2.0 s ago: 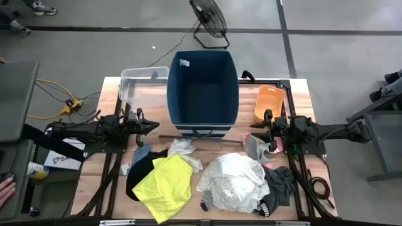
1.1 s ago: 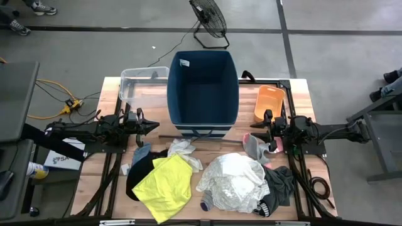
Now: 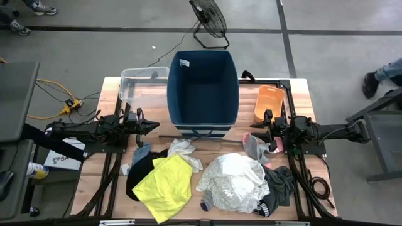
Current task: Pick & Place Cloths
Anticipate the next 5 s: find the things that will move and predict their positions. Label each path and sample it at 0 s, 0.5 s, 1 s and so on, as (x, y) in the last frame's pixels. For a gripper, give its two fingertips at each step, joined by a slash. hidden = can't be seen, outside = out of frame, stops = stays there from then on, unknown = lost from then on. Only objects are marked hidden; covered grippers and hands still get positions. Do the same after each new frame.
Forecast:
robot's right gripper: (250, 133)/(250, 127) (250, 133)/(250, 127) (250, 133)/(250, 127) (250, 133)/(250, 127) (251, 133)/(250, 127) (251, 133)/(249, 129) (253, 129)/(252, 126) (259, 125)/(259, 123) (261, 137)/(263, 137) (268, 146)/(272, 146) (267, 148)/(271, 147)

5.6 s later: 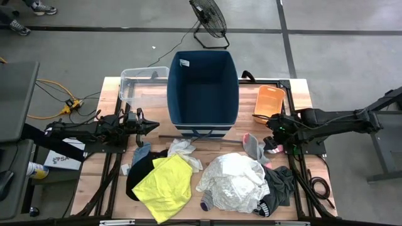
grey and pink sock: (261, 148) (261, 148) (261, 148) (261, 148) (261, 148) (260, 148) (261, 140) (264, 125) (267, 110) (276, 97) (275, 93)
robot's right gripper: (264, 149)/(269, 147) (262, 152)/(269, 149) (259, 159)/(267, 156) (255, 159)/(263, 156) (254, 151)/(262, 150) (258, 151)/(260, 150) (258, 148)/(258, 148) (260, 133)/(260, 133) (268, 111)/(268, 111) (280, 99)/(280, 99) (275, 96)/(275, 96)

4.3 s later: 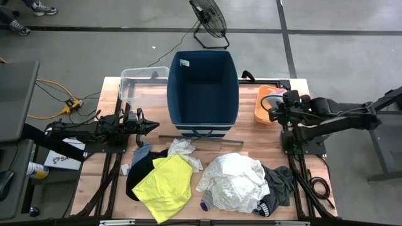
grey and pink sock: (276, 100) (276, 92) (273, 95) hidden hidden (271, 104) (271, 105) stops
robot's right gripper: (278, 102)/(278, 102) (277, 95)/(277, 94) (273, 101)/(273, 101) (278, 98)/(278, 98) (281, 94)/(281, 94) (269, 104)/(269, 104) (269, 108)/(269, 107) (269, 111)/(269, 111) (268, 111)/(268, 111) (268, 112)/(267, 109) (274, 116)/(276, 107)

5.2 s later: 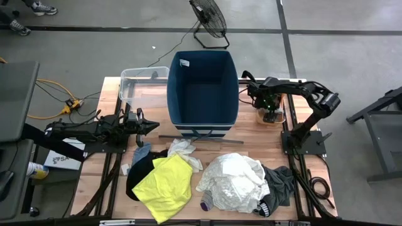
robot's right gripper: (276, 117)/(278, 108) (277, 111)/(281, 102) (268, 120)/(275, 114) (265, 133)/(272, 126) (257, 150)/(259, 140) (251, 169)/(250, 157) (246, 181)/(245, 168) (242, 191)/(239, 178) (237, 195)/(235, 180) (238, 188)/(235, 173) (238, 183)/(237, 177)

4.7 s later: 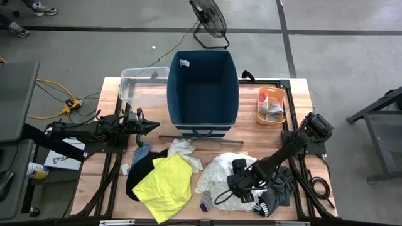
white shirt: (232, 182) (232, 181) (229, 173) (226, 156) (234, 133) (247, 120) (236, 101) (210, 81) (199, 73) (201, 77) (203, 92)
robot's right gripper: (238, 186)/(236, 174) (239, 181)/(238, 179) (239, 176)/(239, 175) (239, 154)/(239, 152) (252, 132)/(251, 130) (272, 122)/(271, 120) (254, 104)/(254, 102) (219, 84)/(220, 83) (203, 73)/(204, 72) (202, 72)/(203, 71) (205, 86)/(206, 85)

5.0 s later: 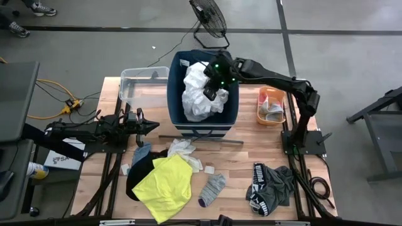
white shirt: (203, 92) (207, 99) (203, 104) stops
robot's right gripper: (205, 86)/(206, 85) (207, 93)/(209, 91) (204, 98)/(208, 94) (213, 91)/(218, 87) (243, 108)/(248, 104) (260, 142)/(263, 135) (271, 173)/(274, 164) (279, 191)/(280, 181) (279, 199)/(277, 189) (275, 196)/(273, 186) (274, 194)/(271, 185)

